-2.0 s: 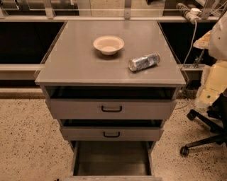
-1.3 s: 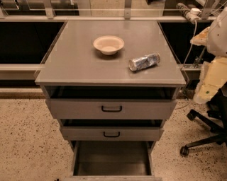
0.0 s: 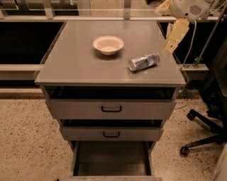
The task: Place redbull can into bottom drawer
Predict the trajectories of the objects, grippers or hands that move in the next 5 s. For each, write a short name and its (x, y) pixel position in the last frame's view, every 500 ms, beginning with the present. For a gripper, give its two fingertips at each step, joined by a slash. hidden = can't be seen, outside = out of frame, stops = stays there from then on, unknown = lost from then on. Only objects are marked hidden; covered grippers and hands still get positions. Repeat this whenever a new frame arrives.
silver and blue Red Bull can: (144, 62) (144, 62) (144, 62) (144, 62) (144, 62) (143, 62) (142, 60) (142, 62) (142, 63) (158, 49) (173, 35)
robot gripper with yellow fingers: (166, 54)/(156, 11) (162, 59)/(155, 20) (157, 64)/(152, 29) (152, 68)/(148, 38) (147, 73)/(145, 48) (145, 68)/(143, 54) (144, 66)/(144, 55) (144, 67)/(144, 56) (145, 68)/(145, 57) (158, 56)/(160, 45) (171, 44)/(175, 33)

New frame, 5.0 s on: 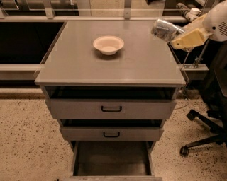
silver and blue Red Bull can: (173, 35) (172, 38) (169, 52) (166, 81) (163, 97) (160, 124) (156, 151) (156, 153) (157, 156) (155, 161) (152, 160)
robot gripper with yellow fingers: (171, 44)/(175, 33) (170, 47)/(173, 36) (167, 60)/(171, 50) (164, 88)/(169, 79) (161, 104)/(166, 97) (157, 130)/(162, 124) (153, 156)/(158, 152) (153, 157)/(157, 154) (153, 159)/(157, 157) (151, 164)/(155, 161) (148, 163)/(152, 160)

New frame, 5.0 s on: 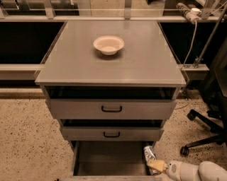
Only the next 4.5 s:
silver and blue Red Bull can: (152, 160) (146, 160) (144, 159) (142, 159) (137, 158) (131, 158) (130, 159) (129, 159) (128, 162) (127, 163)
robot gripper with yellow fingers: (148, 163)/(152, 160) (142, 161)/(146, 159) (140, 161)/(144, 159) (138, 161)/(142, 159) (133, 160)/(137, 158) (128, 159)/(131, 157) (126, 159)/(127, 155) (125, 159)/(127, 157) (123, 157)/(128, 161) (122, 156)/(128, 164)

